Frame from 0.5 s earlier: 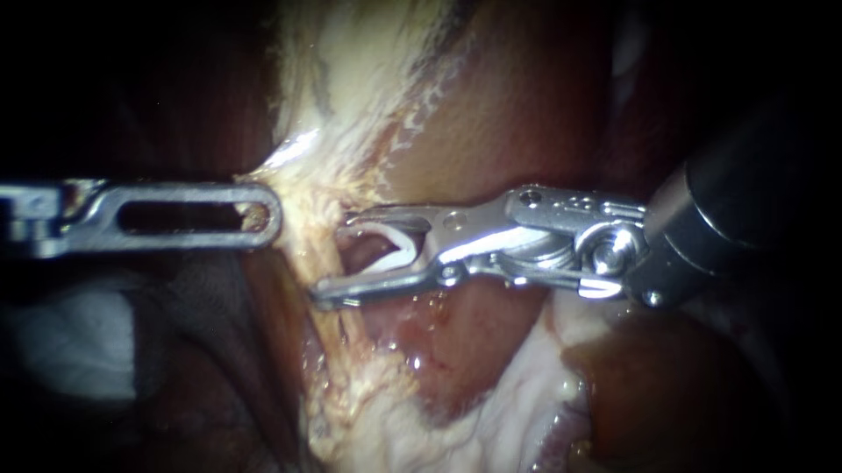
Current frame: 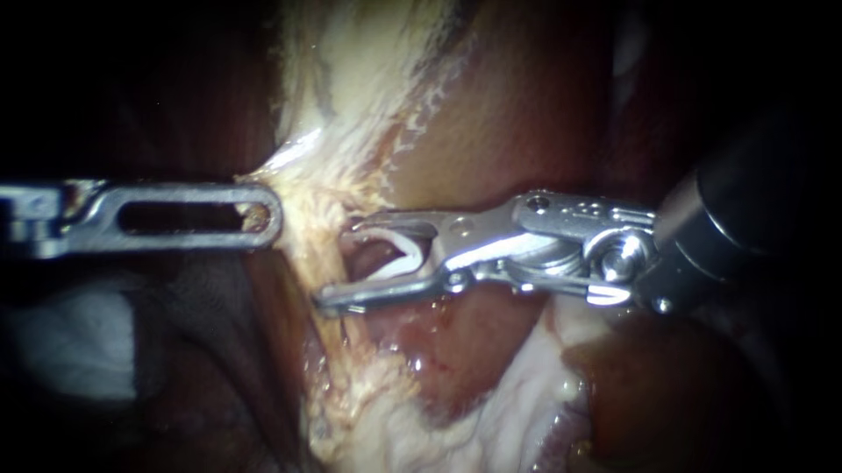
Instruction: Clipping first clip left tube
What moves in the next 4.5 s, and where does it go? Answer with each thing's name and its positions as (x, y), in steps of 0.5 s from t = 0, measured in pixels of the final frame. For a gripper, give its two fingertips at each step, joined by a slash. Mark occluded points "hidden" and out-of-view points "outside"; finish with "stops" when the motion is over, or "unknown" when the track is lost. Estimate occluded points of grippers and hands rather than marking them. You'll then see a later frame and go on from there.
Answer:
white surgical clip: (391, 256) (389, 288) (388, 320) (387, 352) (375, 357) (363, 363) (351, 368) (330, 374) (314, 381) (307, 384)
pale tissue tube: (321, 301) (320, 301) (319, 301) (318, 301) (317, 304) (315, 308) (313, 311) (306, 314) (301, 317) (300, 318)
right gripper: (347, 226)/(317, 302) (342, 261)/(319, 335) (337, 295)/(321, 367) (331, 330)/(322, 399) (320, 337)/(314, 405) (309, 345)/(305, 410) (297, 352)/(296, 415) (269, 364)/(278, 429) (251, 378)/(261, 435) (245, 385)/(250, 428)

